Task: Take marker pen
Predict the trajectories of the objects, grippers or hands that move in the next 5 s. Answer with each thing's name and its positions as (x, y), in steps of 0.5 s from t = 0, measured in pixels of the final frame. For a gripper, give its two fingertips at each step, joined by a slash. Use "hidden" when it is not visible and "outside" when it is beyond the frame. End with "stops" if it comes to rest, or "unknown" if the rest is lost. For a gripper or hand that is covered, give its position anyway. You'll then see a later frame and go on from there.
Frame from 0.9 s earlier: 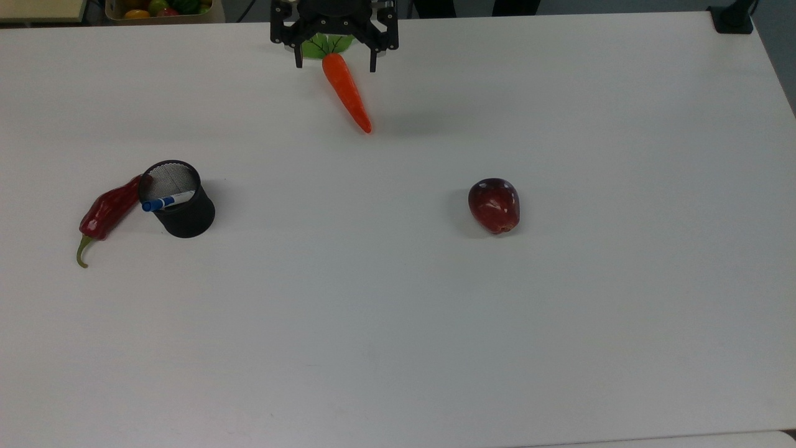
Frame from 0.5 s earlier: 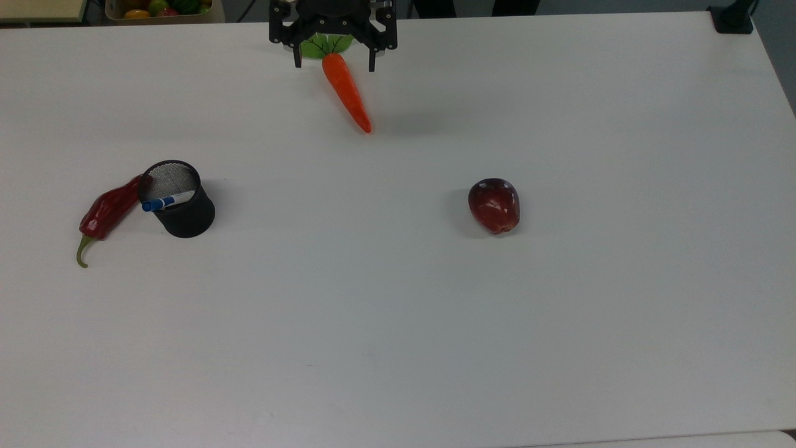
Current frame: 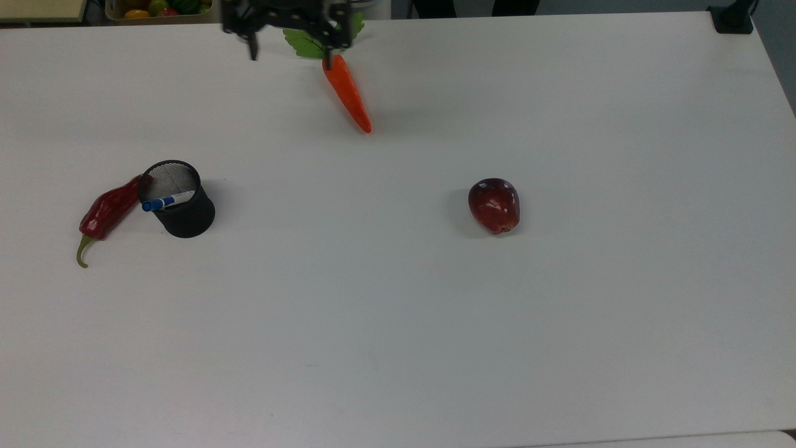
blue and white marker pen: (170, 200) (170, 200) (170, 200) (170, 200) (170, 200) (170, 200) (168, 200) (143, 186) (159, 176) (232, 169) (314, 156)
gripper: (259, 56)/(326, 64) (170, 69)/(234, 87) (98, 140)/(155, 164) (100, 176)/(152, 199) (125, 202)/(167, 219) (143, 213)/(161, 220) (145, 215)/(155, 219) (115, 195)/(126, 200) (99, 166)/(111, 171) (215, 186)/(227, 190) (308, 177)/(320, 179)

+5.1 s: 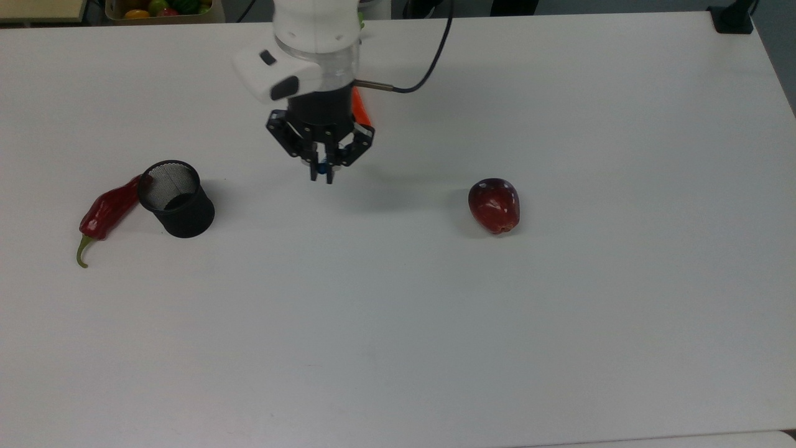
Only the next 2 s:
blue and white marker pen: (325, 153) (359, 153) (367, 166) (363, 177) (362, 182)
gripper: (317, 177)/(328, 179) (353, 186)/(364, 187) (363, 196)/(373, 197) (350, 194)/(386, 198) (334, 163)/(394, 167)

